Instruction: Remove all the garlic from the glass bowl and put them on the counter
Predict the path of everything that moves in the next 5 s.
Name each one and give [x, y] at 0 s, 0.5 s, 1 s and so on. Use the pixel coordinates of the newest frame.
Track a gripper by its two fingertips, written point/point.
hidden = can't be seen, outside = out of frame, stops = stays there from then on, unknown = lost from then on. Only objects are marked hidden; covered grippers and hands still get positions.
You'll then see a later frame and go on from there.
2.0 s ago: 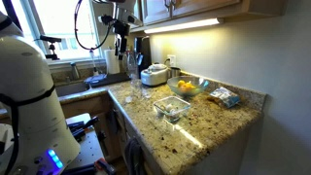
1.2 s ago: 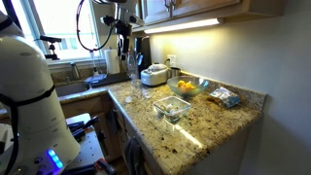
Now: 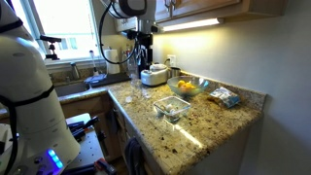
gripper: [148, 69]/[143, 65] [164, 74]/[156, 70] [174, 87]/[167, 82] [177, 95]/[172, 89] [175, 97]/[171, 90] [174, 102]/[172, 96] [174, 108]/[173, 101] [173, 110]/[173, 103] [173, 109]/[174, 103] [172, 108]/[172, 103] [168, 108]/[170, 103]

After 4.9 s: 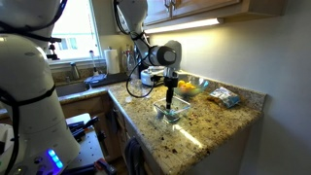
white garlic bulb: [168, 108] [168, 108] [168, 108] [168, 108] [169, 108] [171, 104] [172, 95] [165, 86] [159, 90] [158, 96] [158, 98]
gripper: [169, 108]/[170, 104] [168, 107]/[169, 103] [168, 110]/[170, 105] [170, 109]/[171, 105] [171, 110]/[172, 106] [173, 108]/[174, 104] [176, 97]/[176, 94] [169, 86]/[167, 83] [161, 90]/[159, 88] [160, 98]/[157, 96] [165, 89]/[160, 86]

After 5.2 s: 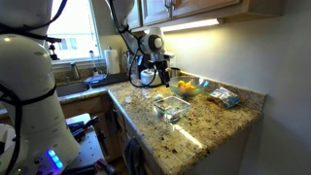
gripper: [168, 87]/[163, 83] [178, 90]/[174, 86] [179, 98]/[177, 94] [176, 104]/[177, 100] [177, 105]/[177, 101] [175, 108]/[178, 104] [172, 109]/[178, 105] [172, 112]/[180, 109] [174, 113]/[180, 110] [175, 113]/[180, 111] [177, 111]/[180, 109]

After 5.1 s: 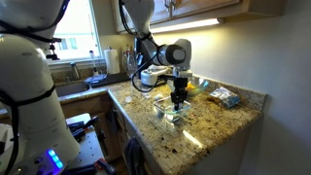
small garlic bulb: [177, 108] [177, 98] [167, 93] [157, 88] [153, 93] [151, 97] stops
gripper: [177, 110]/[181, 108] [177, 99]/[180, 97] [169, 88]/[170, 87] [159, 87]/[158, 86] [155, 92]/[153, 91] [155, 95]/[151, 92] [163, 90]/[157, 87] [171, 89]/[166, 86] [173, 89]/[167, 86] [178, 85]/[169, 82] [176, 88]/[166, 84]

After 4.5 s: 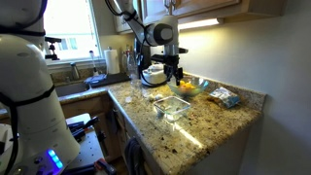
gripper: [178, 85]/[169, 81] [176, 89]/[165, 85] [174, 99]/[162, 95] [176, 105]/[164, 101] [173, 108]/[160, 104] [172, 109]/[159, 104] [172, 113]/[159, 108] [177, 111]/[164, 108] [179, 110]/[165, 107] [176, 111]/[162, 108] [174, 112]/[165, 110]

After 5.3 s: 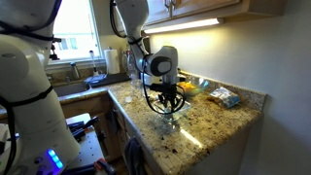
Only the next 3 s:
greyish garlic bulb: [168, 110] [171, 103] [169, 88] [161, 86] [156, 91] [155, 95] [155, 99]
gripper: [173, 112]/[167, 111] [175, 107]/[170, 105] [177, 87]/[172, 86] [166, 85]/[161, 85] [159, 95]/[154, 94] [159, 100]/[154, 98] [164, 91]/[155, 89]

